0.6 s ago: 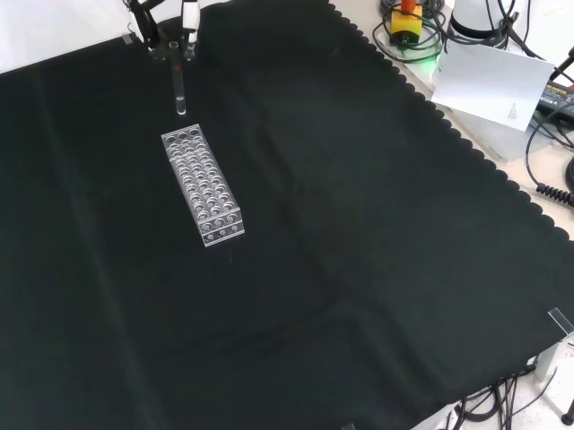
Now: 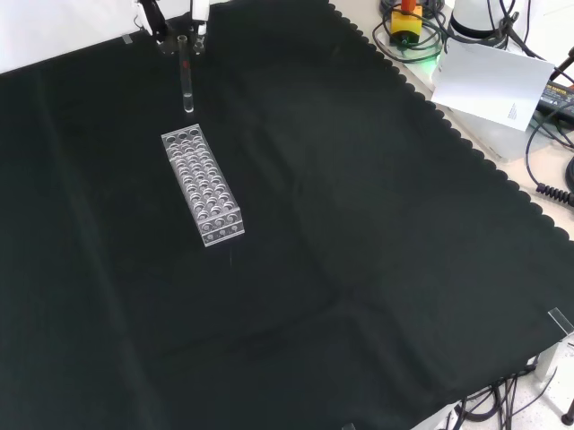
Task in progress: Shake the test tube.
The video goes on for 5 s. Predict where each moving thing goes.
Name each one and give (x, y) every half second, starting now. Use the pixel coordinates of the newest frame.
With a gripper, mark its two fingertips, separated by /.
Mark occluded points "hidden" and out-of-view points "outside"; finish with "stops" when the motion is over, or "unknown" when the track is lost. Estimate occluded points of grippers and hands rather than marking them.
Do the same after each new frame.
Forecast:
clear glass test tube: (186, 74) (195, 90) (200, 97) (190, 63) (180, 27) (182, 49) (190, 94) (196, 101) (185, 74) (177, 41) (178, 51)
black and white robot gripper: (177, 49)/(191, 47) (186, 65)/(200, 63) (191, 73)/(206, 71) (181, 41)/(195, 40) (171, 5)/(186, 4) (173, 26)/(187, 24) (182, 68)/(196, 66) (187, 76)/(202, 75) (175, 51)/(190, 49) (167, 20)/(181, 18) (169, 29)/(183, 27)

